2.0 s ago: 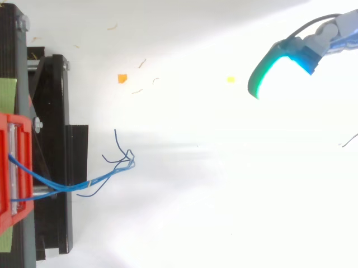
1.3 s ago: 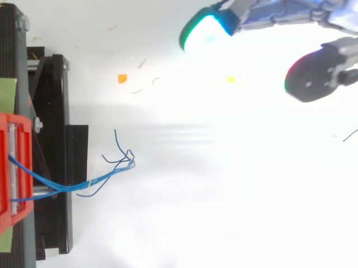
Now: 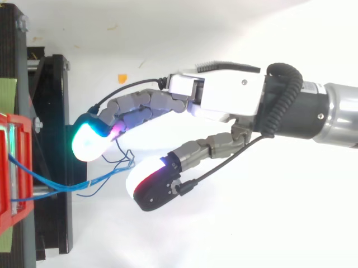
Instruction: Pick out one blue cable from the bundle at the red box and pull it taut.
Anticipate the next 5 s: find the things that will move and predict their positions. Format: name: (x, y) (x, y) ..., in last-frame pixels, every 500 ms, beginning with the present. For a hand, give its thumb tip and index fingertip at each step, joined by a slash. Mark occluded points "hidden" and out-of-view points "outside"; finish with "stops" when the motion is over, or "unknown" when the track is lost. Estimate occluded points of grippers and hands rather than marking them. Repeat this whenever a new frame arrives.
blue cable bundle: (87, 182) (87, 182) (87, 182) (93, 184) (97, 187) (97, 190) (98, 192) (99, 193) (100, 195) (102, 191) (104, 165)
robot hand with glowing fingertips: (136, 202)/(84, 159) (128, 210)/(74, 173) (125, 225)/(76, 194) (121, 225)/(86, 201) (117, 223)/(92, 207) (110, 218)/(88, 211) (109, 219)/(86, 213) (110, 224)/(84, 216) (109, 227)/(84, 220) (110, 223)/(87, 217) (112, 197)/(90, 193)

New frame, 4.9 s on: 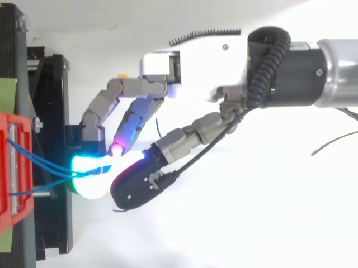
blue cable bundle: (103, 169) (107, 151) (107, 149) (107, 151) (105, 152) (108, 152) (110, 154) (110, 157) stops
robot hand with glowing fingertips: (112, 200)/(91, 197) (112, 184)/(86, 179) (114, 185)/(87, 178) (106, 176)/(88, 179) (106, 180)/(89, 180) (119, 192)/(93, 182) (122, 197)/(95, 183) (119, 196)/(94, 184) (115, 193)/(94, 185) (111, 184)/(95, 182) (107, 177)/(95, 180)

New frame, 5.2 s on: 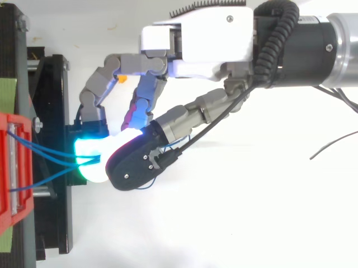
blue cable bundle: (110, 157) (111, 157) (111, 156) (110, 161) (112, 167) (117, 168) (119, 167) stops
robot hand with glowing fingertips: (108, 180)/(96, 180) (113, 184)/(95, 180) (117, 189)/(93, 180) (115, 191)/(92, 183) (120, 196)/(97, 187) (124, 194)/(103, 189) (115, 180)/(106, 188) (125, 189)/(106, 188) (134, 197)/(106, 188) (134, 195)/(106, 188) (128, 186)/(108, 188)

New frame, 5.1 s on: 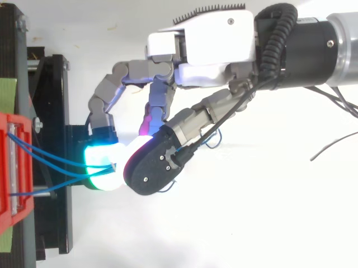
blue cable bundle: (121, 166) (123, 164) (123, 164) (122, 165) (120, 165) (121, 165) (124, 166) (123, 167) (122, 168) (123, 172) (124, 174)
robot hand with glowing fingertips: (126, 184)/(108, 188) (133, 194)/(109, 187) (138, 199)/(109, 187) (141, 202)/(108, 188) (142, 201)/(107, 189) (132, 190)/(107, 188) (140, 201)/(110, 189) (135, 196)/(110, 190) (129, 190)/(110, 191) (130, 197)/(112, 192) (143, 205)/(111, 192)

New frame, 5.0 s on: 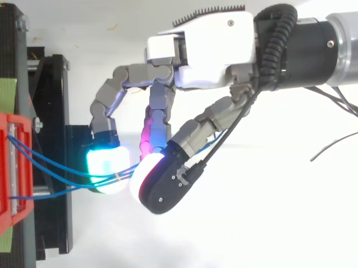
robot hand with glowing fingertips: (143, 205)/(111, 192) (140, 203)/(111, 191) (142, 205)/(114, 191) (141, 204)/(113, 191) (133, 197)/(112, 191) (133, 195)/(113, 192) (133, 192)/(114, 194) (132, 193)/(115, 192) (131, 195)/(117, 189) (143, 205)/(121, 194) (163, 211)/(123, 194)

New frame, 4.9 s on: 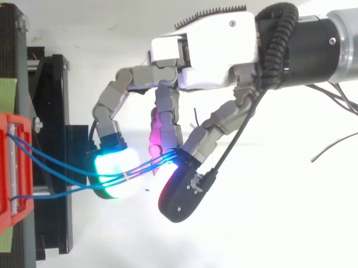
blue cable bundle: (126, 174) (126, 168) (128, 166) (126, 166) (128, 166) (128, 166) (128, 166) (127, 166) (127, 165) stops
robot hand with glowing fingertips: (164, 216)/(123, 196) (160, 195)/(120, 187) (149, 194)/(117, 188) (163, 204)/(121, 186) (154, 192)/(121, 188) (145, 190)/(122, 188) (147, 191)/(123, 188) (147, 190)/(122, 188) (144, 186)/(124, 186) (142, 185)/(125, 184) (145, 189)/(127, 183)

